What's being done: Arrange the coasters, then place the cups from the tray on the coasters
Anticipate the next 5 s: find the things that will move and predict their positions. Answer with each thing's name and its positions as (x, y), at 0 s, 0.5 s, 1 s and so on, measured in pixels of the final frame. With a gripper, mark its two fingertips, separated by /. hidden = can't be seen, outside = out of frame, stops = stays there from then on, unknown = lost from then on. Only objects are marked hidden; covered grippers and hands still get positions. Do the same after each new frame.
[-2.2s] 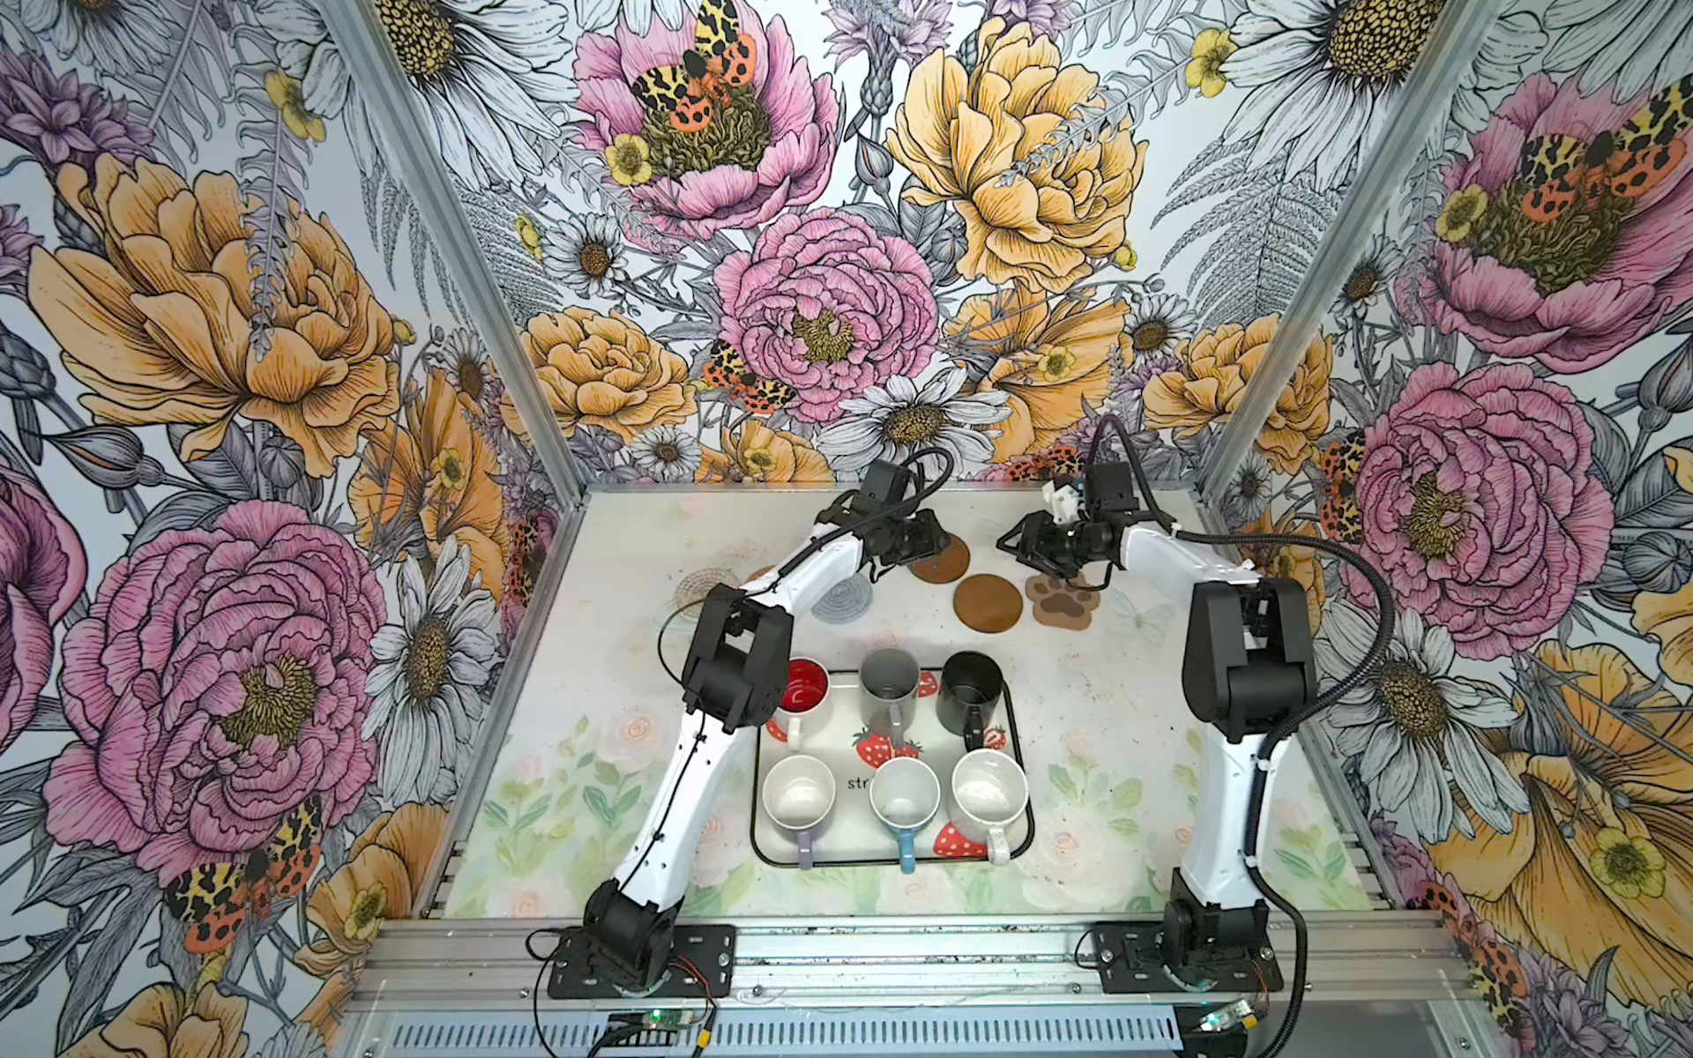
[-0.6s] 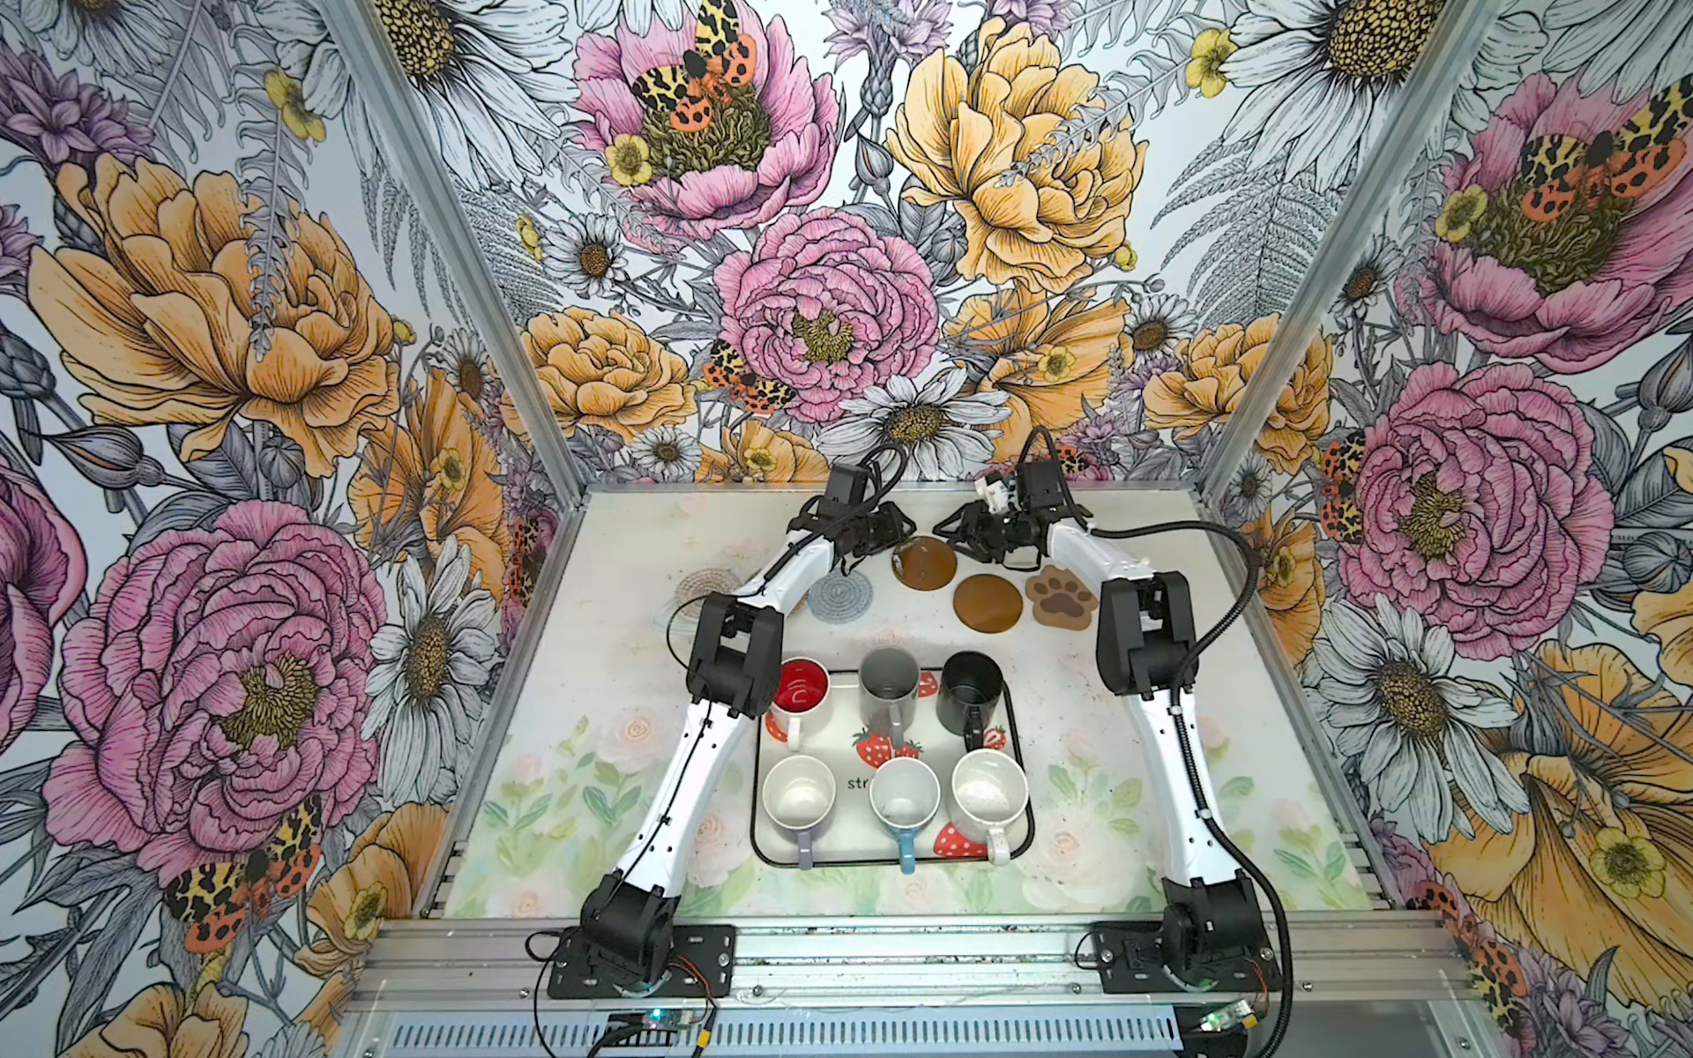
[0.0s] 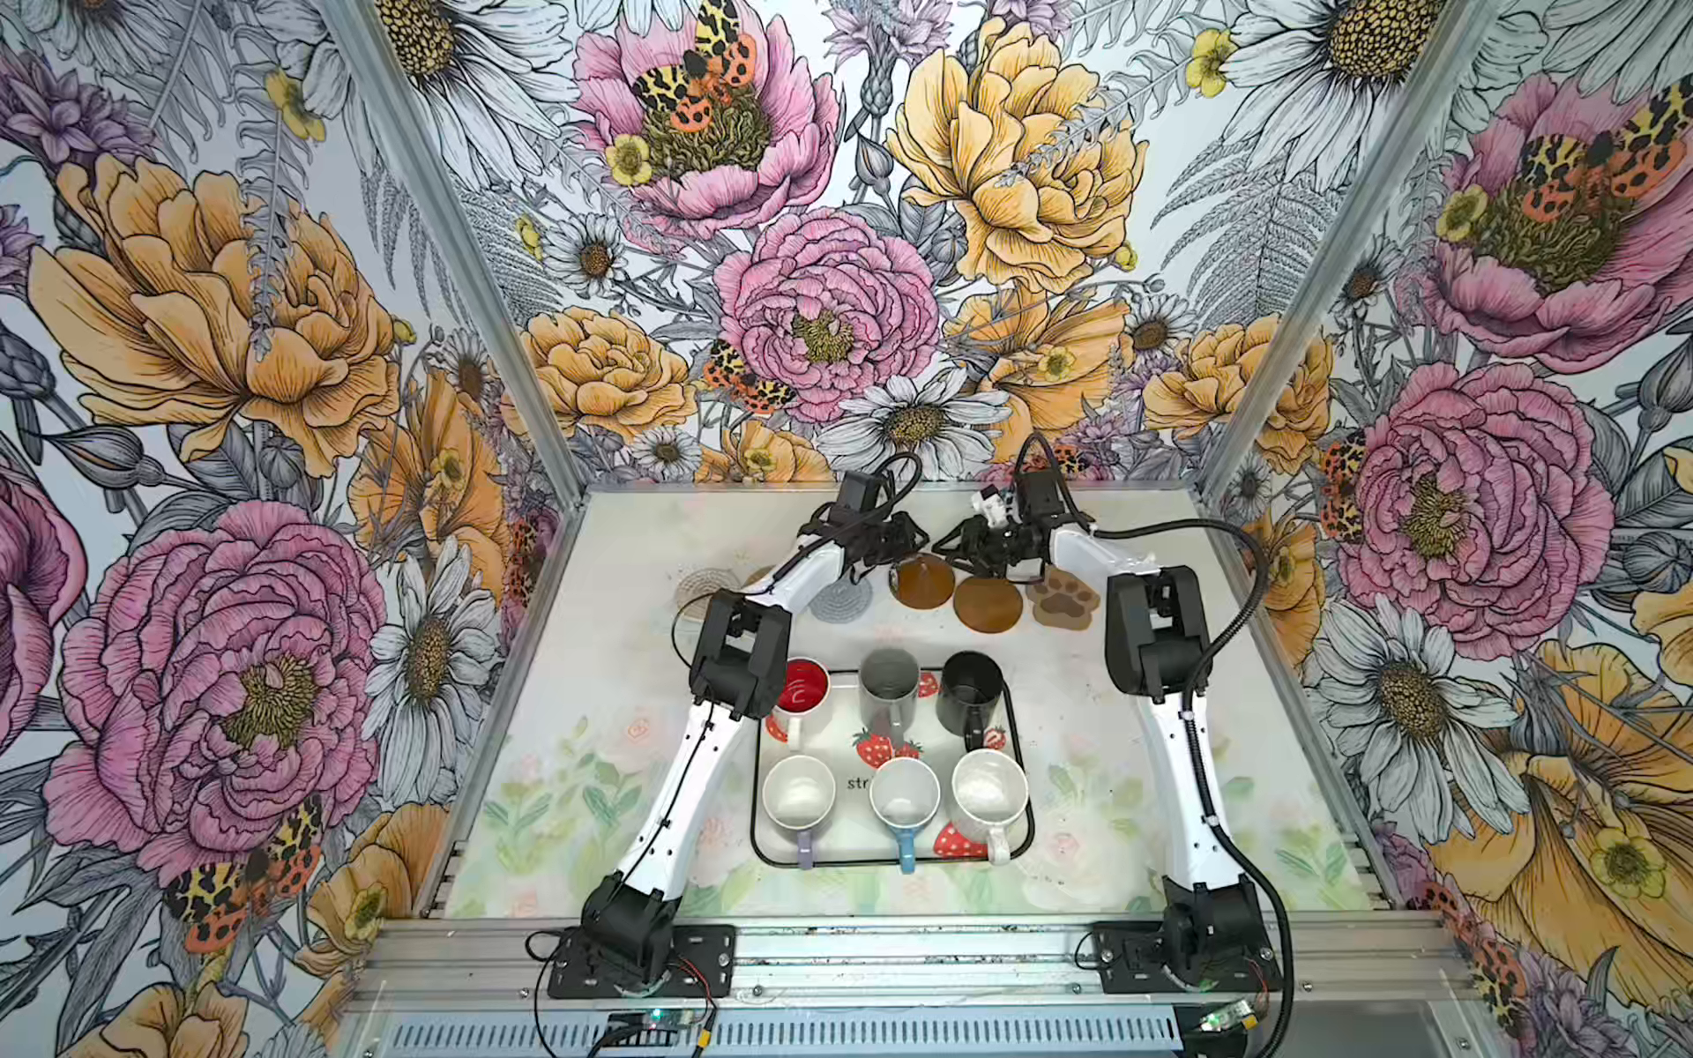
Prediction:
robot's left gripper: (918, 544)/(930, 539) (925, 554)/(937, 550) (923, 557)/(935, 553) (910, 543)/(925, 539) (890, 475)/(906, 472) (867, 520)/(888, 520) (861, 538)/(884, 539) (860, 541)/(882, 542) stops
robot's right gripper: (932, 549)/(944, 560) (935, 557)/(948, 568) (934, 562)/(946, 573) (938, 551)/(951, 562) (1028, 512)/(1043, 524) (1066, 582)/(1084, 596) (1072, 595)/(1092, 609) (1084, 600)/(1105, 616) (1083, 587)/(1102, 602) (1079, 580)/(1097, 595) (1090, 569)/(1109, 583)

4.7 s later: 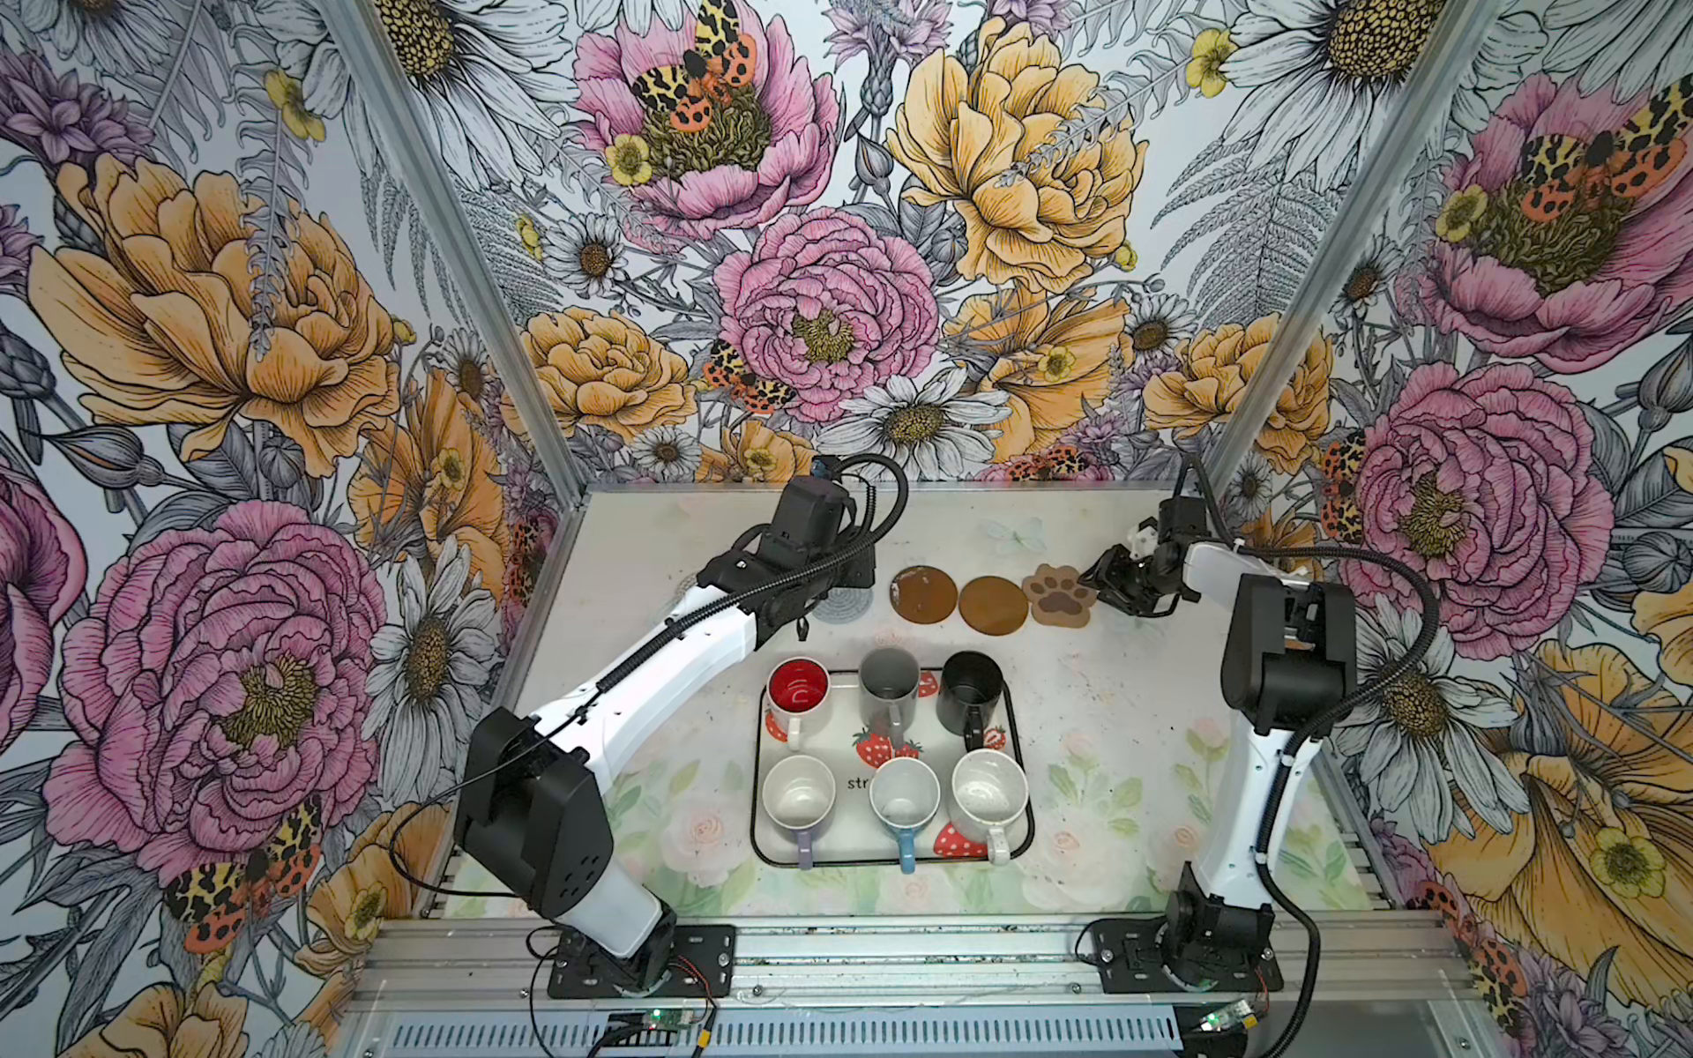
robot's left gripper: (851, 544)/(874, 545) (832, 529)/(856, 528) (783, 567)/(813, 565) (757, 587)/(796, 582) (747, 590)/(787, 585) stops
robot's right gripper: (1080, 580)/(1098, 595) (1100, 539)/(1119, 553) (1060, 557)/(1082, 565) (990, 635)/(1015, 635) (974, 694)/(1004, 691) (969, 715)/(1000, 712) (961, 724)/(991, 721) (964, 726)/(985, 725) (972, 725)/(982, 724) stops

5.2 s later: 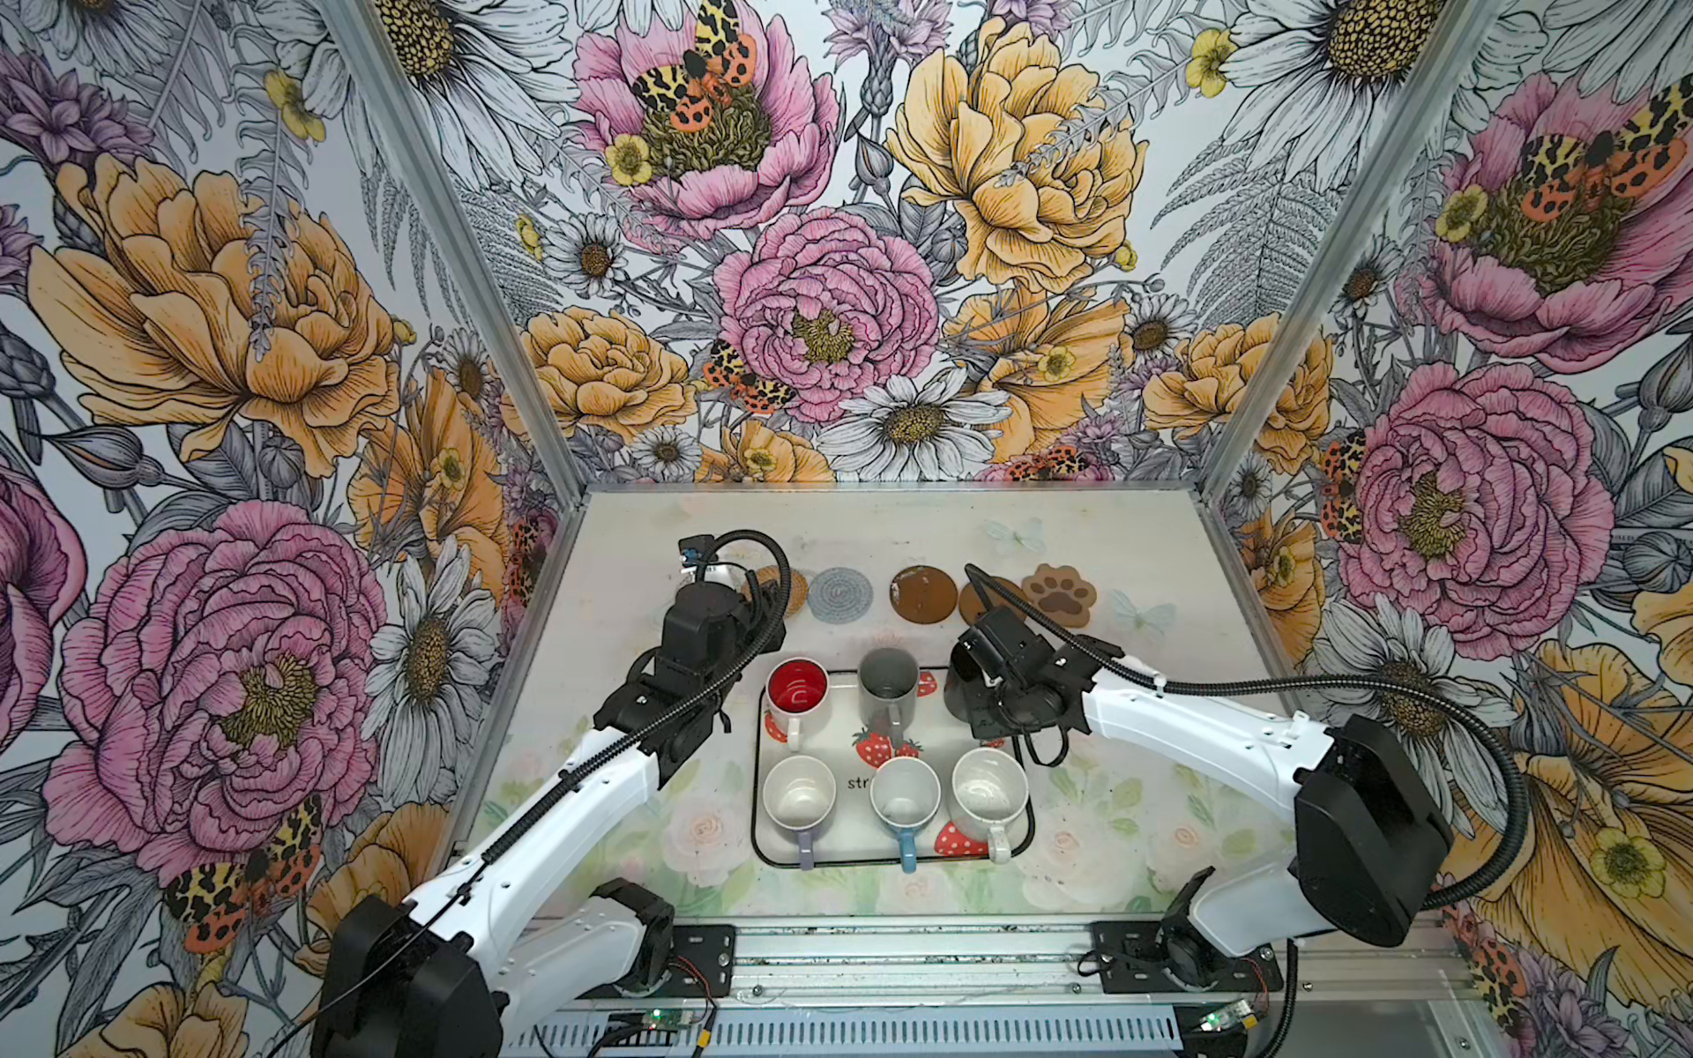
black mug: (971, 682) (981, 659) (1003, 627) (1036, 586) (1054, 570) (1058, 572) stops
robot's right gripper: (981, 715)/(991, 713) (986, 694)/(996, 692) (1006, 665)/(1016, 664) (1041, 618)/(1051, 618) (1062, 595)/(1072, 596) stops

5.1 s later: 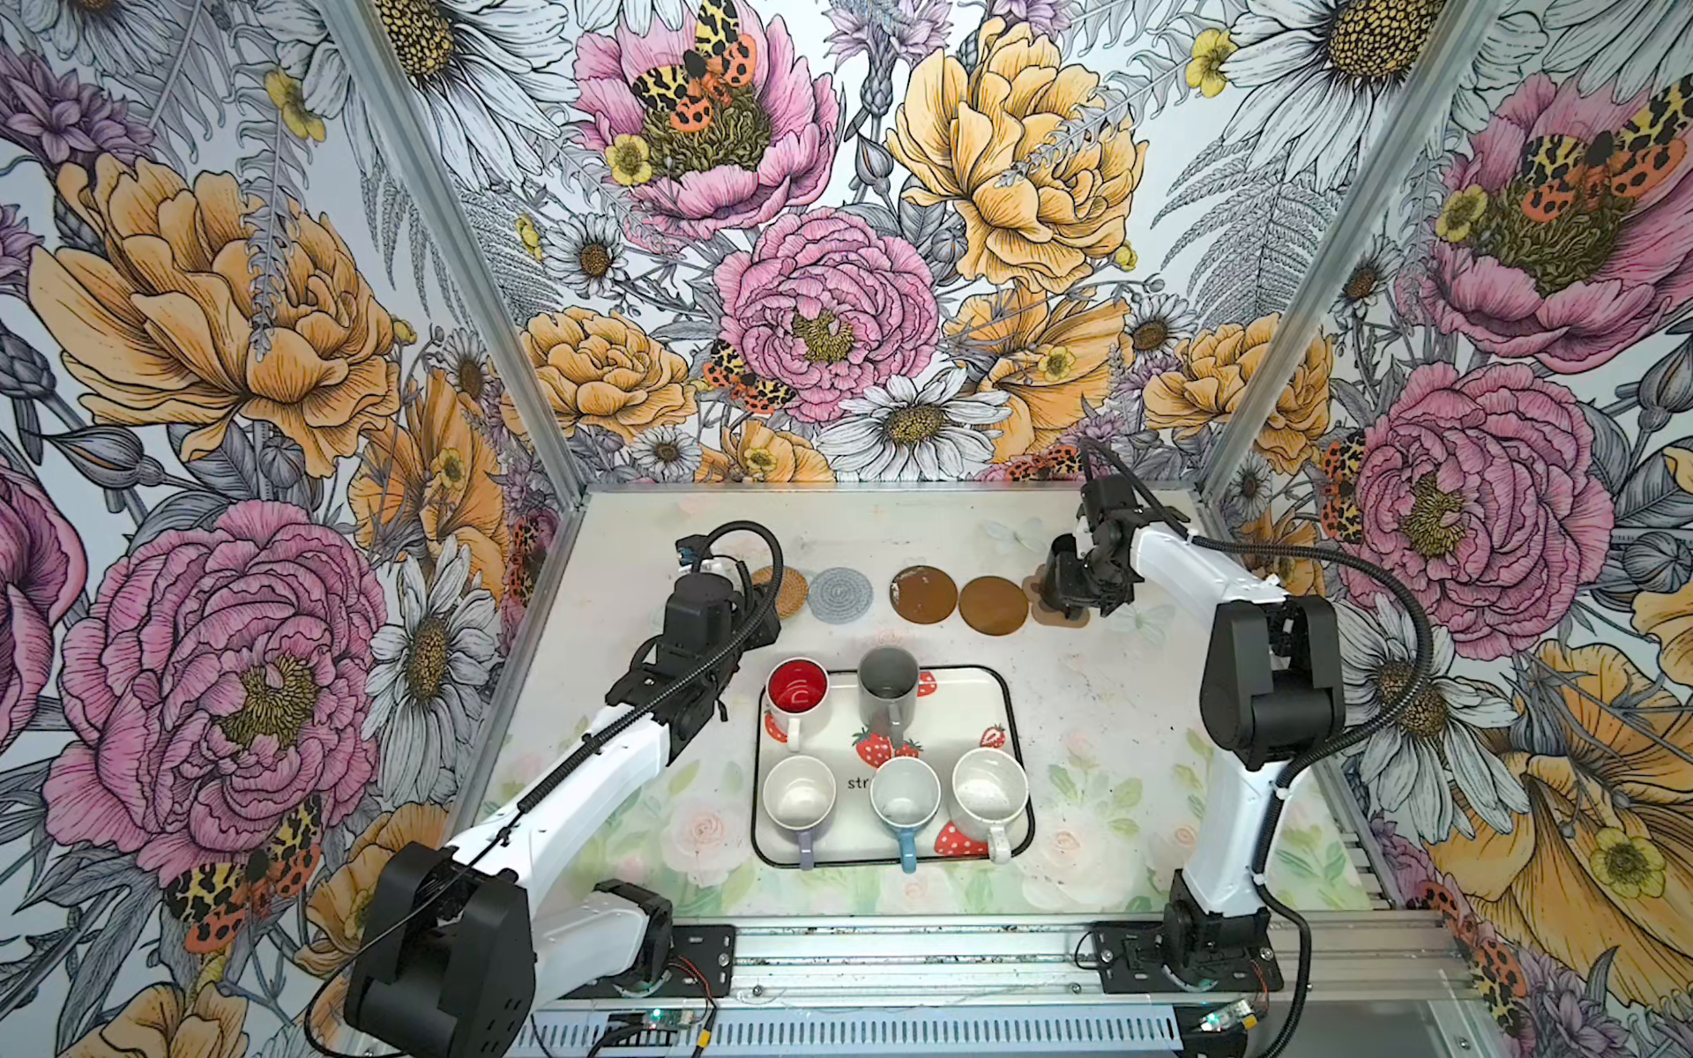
robot's left gripper: (738, 597)/(771, 588) (736, 599)/(770, 590) (735, 599)/(769, 590) (734, 601)/(768, 592) (736, 606)/(772, 598) (733, 610)/(772, 604) (724, 643)/(764, 639) (735, 677)/(774, 676) (752, 717)/(790, 718) (755, 731)/(796, 733) (776, 731)/(816, 733)
robot's right gripper: (1068, 598)/(1077, 599) (1066, 600)/(1075, 601) (1053, 604)/(1081, 608) (1060, 563)/(1092, 570) (1037, 541)/(1062, 550) (1013, 556)/(1032, 563) (1015, 557)/(1031, 563) (1004, 561)/(1021, 567) (999, 566)/(1018, 573) stops

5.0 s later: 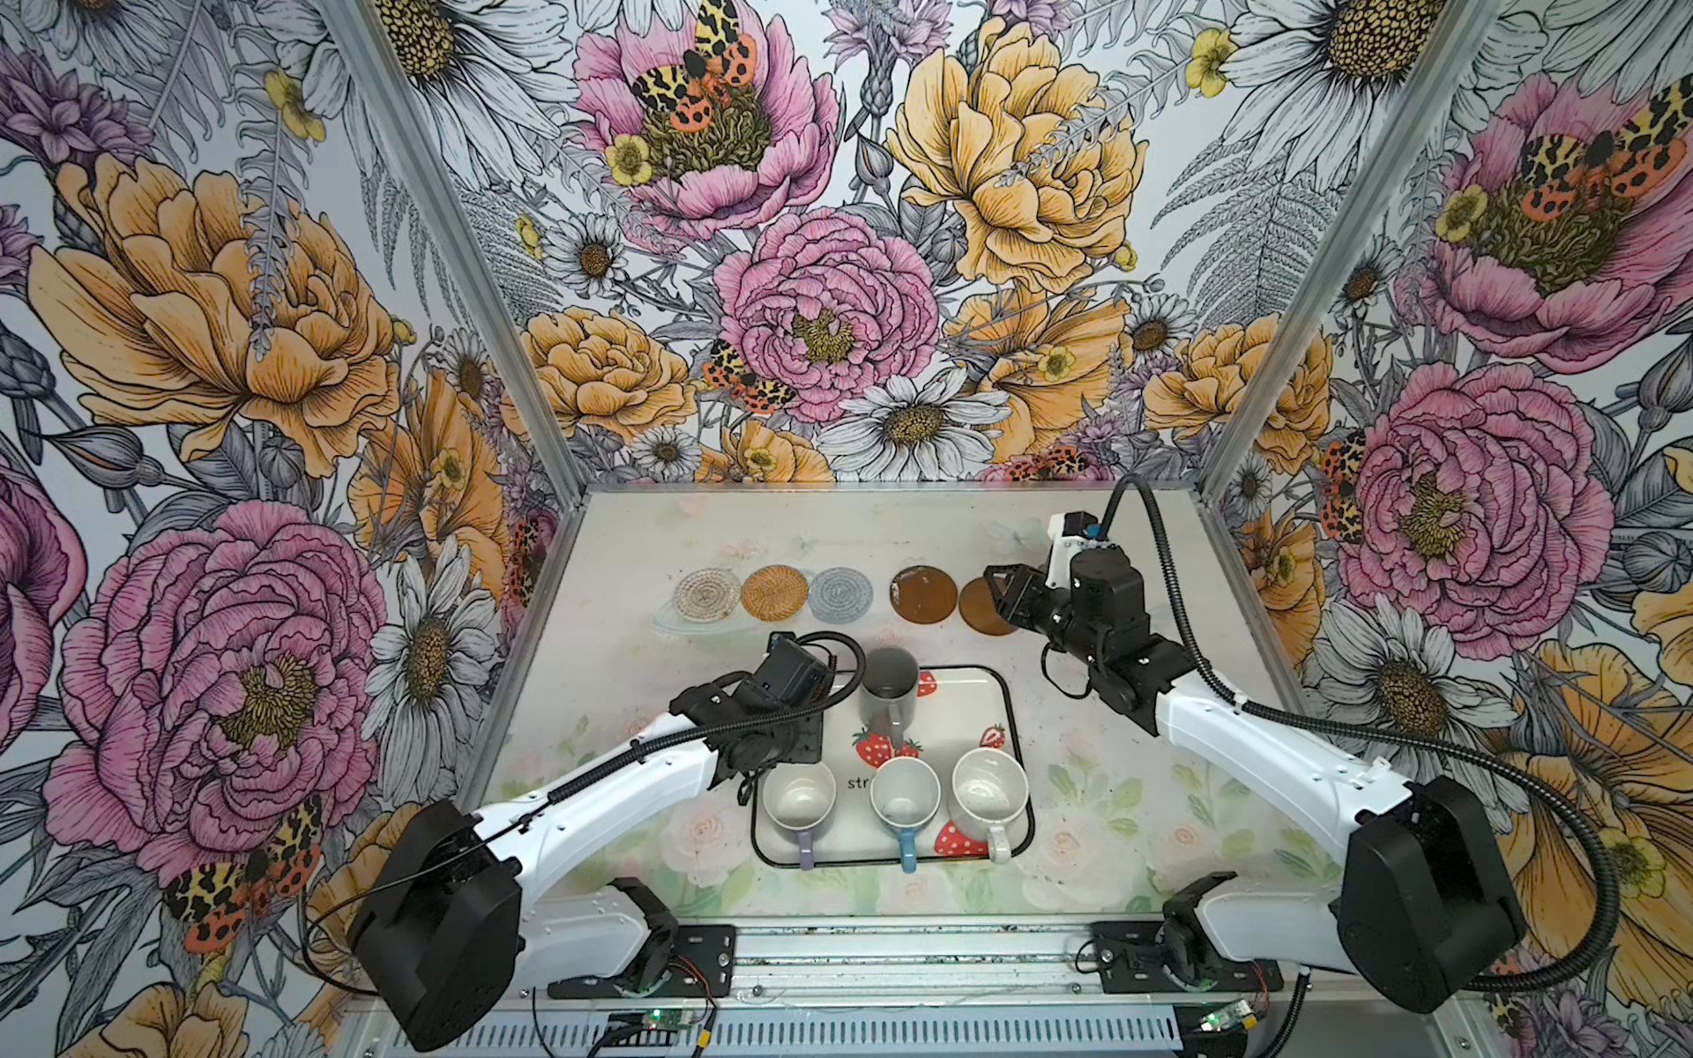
white mug with red inside: (799, 698) (799, 698) (799, 698) (799, 698) (797, 693) (786, 660) (758, 604) (723, 572) (701, 570) stops
robot's left gripper: (776, 731)/(816, 733) (783, 732)/(817, 733) (788, 731)/(808, 731) (792, 734)/(802, 734) (786, 733)/(796, 733) (783, 696)/(794, 696) (757, 639)/(768, 637) (715, 608)/(724, 606) stops

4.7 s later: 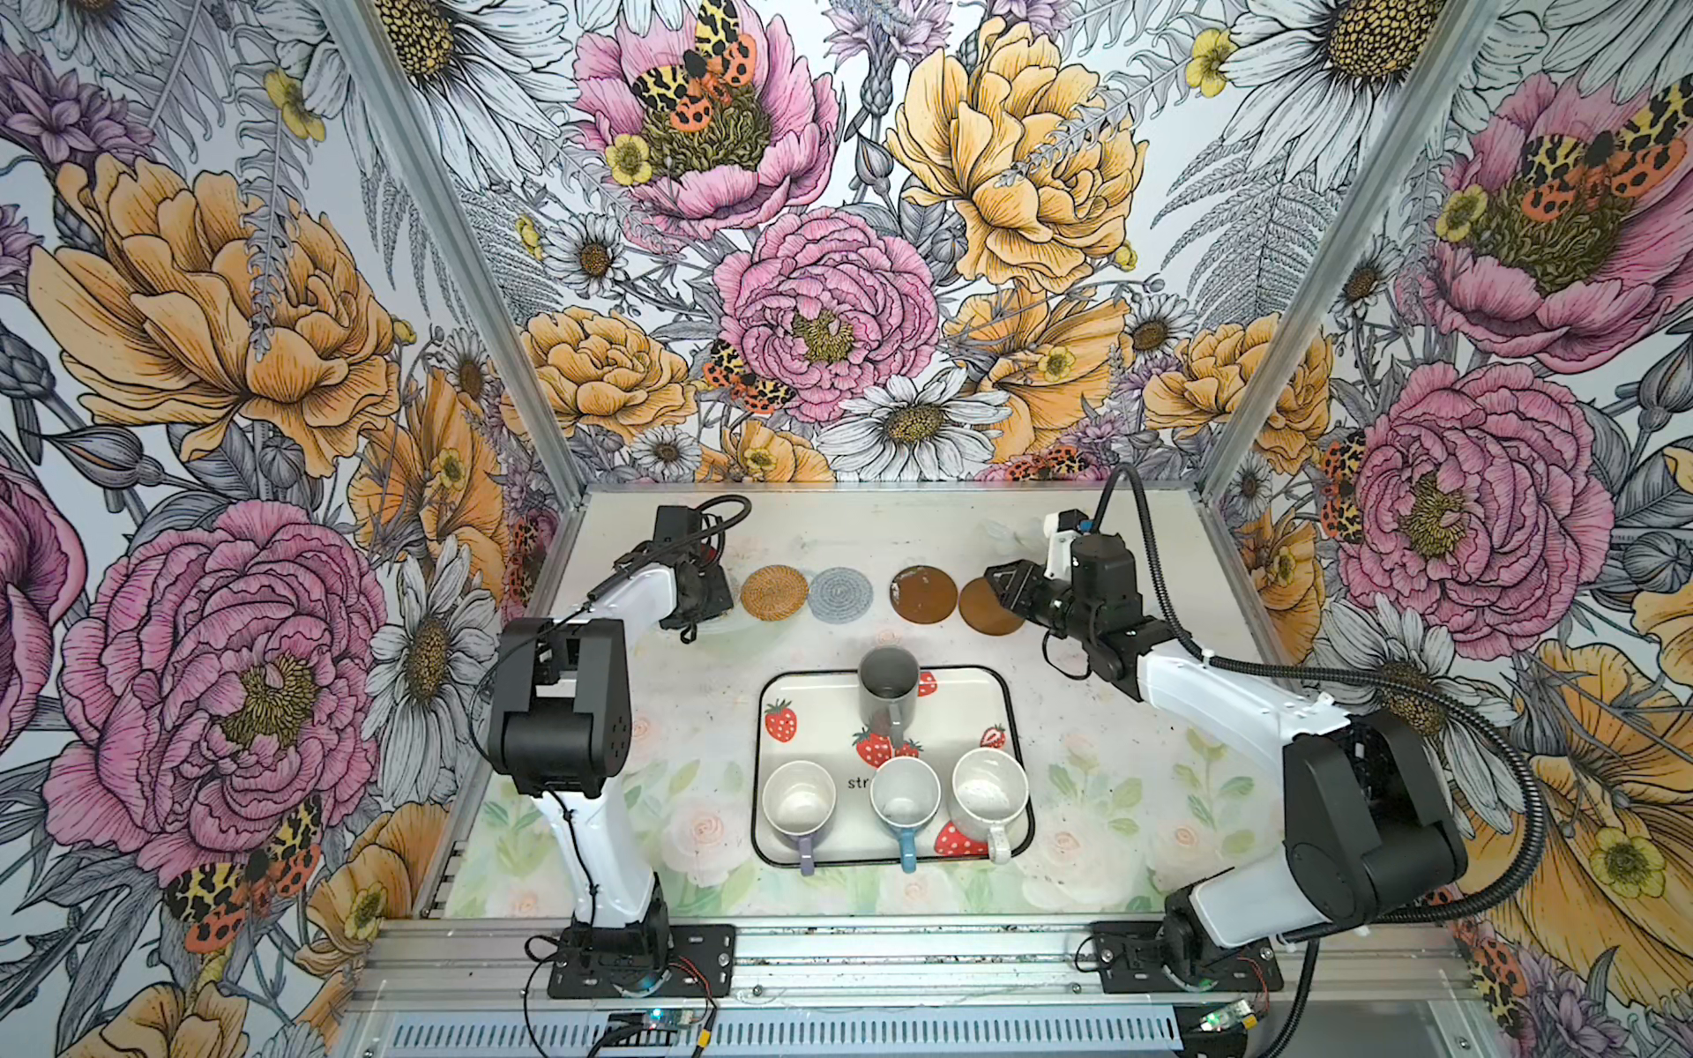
robot's left gripper: (704, 607)/(713, 605) (705, 607)/(714, 604) (706, 607)/(715, 604) (708, 605)/(717, 603) (704, 605)/(723, 600) (704, 592)/(731, 586) (733, 561)/(765, 556) (779, 578)/(815, 573) (781, 580)/(819, 574) (763, 584)/(802, 575) (761, 584)/(799, 575)
robot's right gripper: (987, 572)/(999, 579) (985, 573)/(998, 580) (984, 573)/(997, 580) (984, 574)/(997, 580) (984, 574)/(997, 580) (983, 573)/(998, 580) (980, 569)/(997, 577) (952, 567)/(971, 574) (916, 583)/(938, 586) (913, 638)/(939, 635) (911, 679)/(942, 671)

